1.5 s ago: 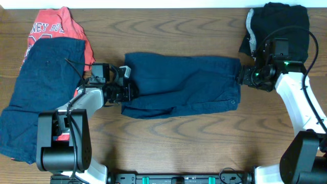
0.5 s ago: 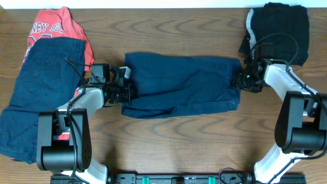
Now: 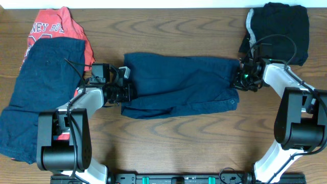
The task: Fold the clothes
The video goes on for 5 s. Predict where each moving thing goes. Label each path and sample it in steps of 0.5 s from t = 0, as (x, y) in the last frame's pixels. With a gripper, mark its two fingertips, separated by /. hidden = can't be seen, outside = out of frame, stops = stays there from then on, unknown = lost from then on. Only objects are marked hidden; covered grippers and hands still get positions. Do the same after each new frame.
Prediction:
navy blue shorts: (180, 85) (183, 85) (186, 85) (189, 85) stops
robot's left gripper: (135, 93)/(136, 93) (135, 93)/(135, 93) (134, 93)/(135, 93) (133, 83)/(133, 83) (141, 82)/(141, 82) (144, 84)/(144, 85) stops
robot's right gripper: (232, 85)/(232, 85) (241, 86)/(241, 86) (245, 88)/(245, 88) (235, 88)/(254, 95) (237, 89)/(258, 95) (247, 85)/(271, 91) (253, 88)/(279, 95) (252, 91)/(276, 99) (236, 89)/(260, 94) (235, 93)/(253, 98) (242, 99)/(242, 99)

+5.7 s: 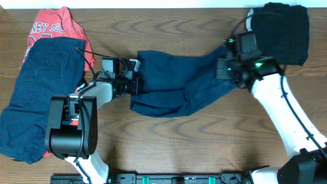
navy blue shorts: (182, 82) (169, 83) (160, 83) (158, 83) stops
robot's left gripper: (142, 84)/(142, 84) (142, 84)/(142, 84) (142, 83)/(142, 83) (136, 85)/(137, 85) (115, 71)/(118, 70) (94, 68)/(96, 67) (94, 68)/(96, 67) (93, 70)/(95, 69) (93, 72)/(96, 71) stops
robot's right gripper: (217, 68)/(217, 68) (173, 74)/(173, 74) (141, 77)/(141, 77) (144, 78)/(144, 78) (144, 78)/(151, 75) (137, 75)/(150, 68) (143, 72)/(155, 65) (135, 97)/(144, 92) (153, 86)/(165, 81) (168, 93)/(181, 86) (172, 95)/(185, 89)

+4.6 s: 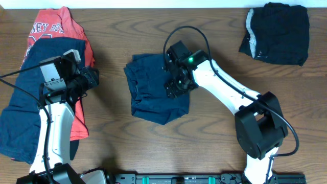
navy blue shorts: (157, 87) (158, 85) (171, 74) (188, 63) (188, 63) (189, 63) (191, 64) (194, 64) (198, 65) (202, 65) (203, 65)
robot's left gripper: (91, 73)/(97, 71) (91, 74)/(98, 71) (91, 74)/(98, 71) (93, 76)/(99, 73) (83, 77)/(90, 74) (81, 79)/(87, 75) stops
robot's right gripper: (169, 96)/(183, 89) (172, 95)/(186, 89) (187, 79)/(200, 75) (200, 68)/(215, 65) (168, 50)/(185, 42) (164, 67)/(180, 58) (163, 70)/(178, 62) (172, 69)/(172, 68) (177, 73)/(187, 69) (171, 66)/(183, 62) (172, 70)/(186, 66)

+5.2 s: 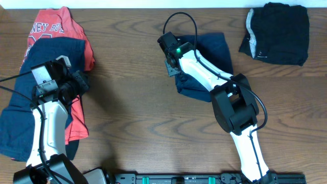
navy blue shorts: (203, 65) (211, 64) (216, 65) (210, 60) (234, 45) (259, 29) (270, 39) (277, 38) (281, 39) (276, 41) (268, 42)
robot's right gripper: (175, 69)/(189, 65) (189, 66)/(189, 66) (193, 67)/(193, 67) (195, 47)/(195, 47) (221, 27)/(221, 27) outside outside outside outside (316, 15)/(316, 15) (251, 18)/(251, 18)

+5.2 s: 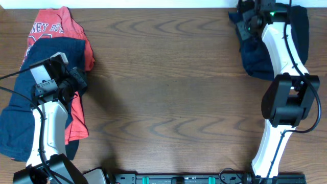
navy blue shorts: (267, 41) (266, 42) (265, 42) (264, 43) (265, 42) (266, 40) (271, 39) (276, 38) (281, 37) stops
folded black shorts: (277, 34) (277, 34) (277, 34) (277, 34) (278, 34) (278, 34) (281, 35) (285, 35) stops
robot's right gripper: (240, 31)/(249, 28) (235, 34)/(255, 26) (265, 23)/(290, 19) (276, 39)/(297, 41) (282, 38)/(285, 38) (284, 31)/(284, 31) (300, 16)/(300, 16) (299, 32)/(307, 37) (309, 29)/outside (300, 13)/(318, 16) (294, 32)/(304, 36)

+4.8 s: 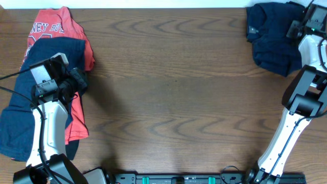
navy blue shorts: (281, 37) (280, 38) (248, 37) (242, 38) stops
folded black shorts: (288, 35) (287, 34) (257, 31) (251, 31) stops
robot's left gripper: (78, 77)/(85, 73) (78, 77)/(85, 73) (78, 77)/(85, 73) (78, 77)/(85, 73) (77, 76)/(84, 72) (77, 76)/(84, 72) (76, 76)/(83, 72) (75, 76)/(84, 72) (73, 77)/(86, 71) (70, 79)/(90, 69) (70, 79)/(90, 69)
robot's right gripper: (299, 29)/(307, 31) (289, 32)/(300, 34) (252, 28)/(263, 27) (244, 26)/(261, 24) (219, 19)/(235, 14) (212, 26)/(225, 23) (212, 30)/(233, 26) (246, 38)/(246, 38) (238, 50)/(238, 50) (233, 36)/(252, 38) (228, 21)/(256, 18)

